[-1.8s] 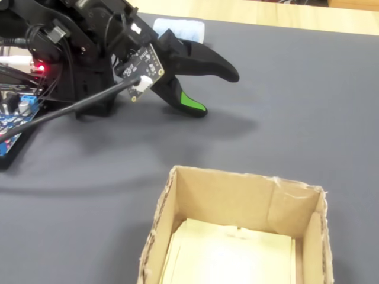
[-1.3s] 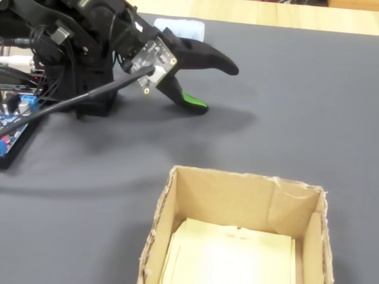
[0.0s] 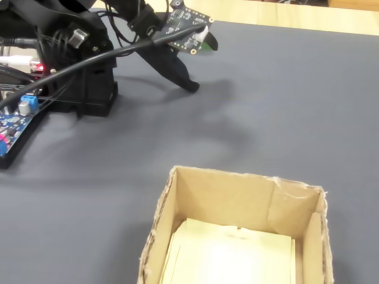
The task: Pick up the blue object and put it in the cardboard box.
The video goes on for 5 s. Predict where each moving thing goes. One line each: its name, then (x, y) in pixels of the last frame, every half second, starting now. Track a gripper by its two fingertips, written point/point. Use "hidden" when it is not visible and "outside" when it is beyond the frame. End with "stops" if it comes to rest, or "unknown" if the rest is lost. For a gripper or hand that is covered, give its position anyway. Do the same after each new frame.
light blue thread spool: (179, 33) (179, 33) (179, 33) (179, 33) (179, 33) (179, 34) (183, 37) (190, 40) (196, 44) (224, 56) (242, 76)
gripper: (209, 52)/(197, 77) (187, 43)/(178, 67) (179, 9)/(175, 35) outside/(176, 19) outside/(179, 20) (182, 13)/(182, 30) (179, 30)/(179, 39) (189, 22)/(187, 32) (199, 32)/(194, 43) (255, 27)/(247, 39) (276, 52)/(267, 64)

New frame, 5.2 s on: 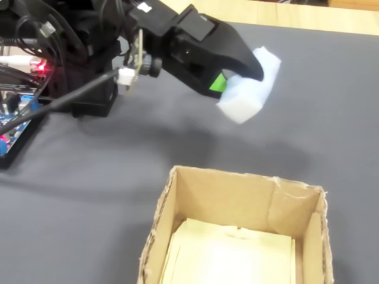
light blue thread spool: (249, 85) (237, 84) (247, 141) (255, 236) (259, 258) stops
gripper: (261, 79)/(253, 89) (247, 86)/(243, 97) (253, 127)/(250, 134) (248, 195)/(237, 195) (308, 127)/(281, 145) (337, 27)/(303, 66) (278, 41)/(254, 71) (240, 79)/(217, 101) (230, 90)/(206, 108) stops

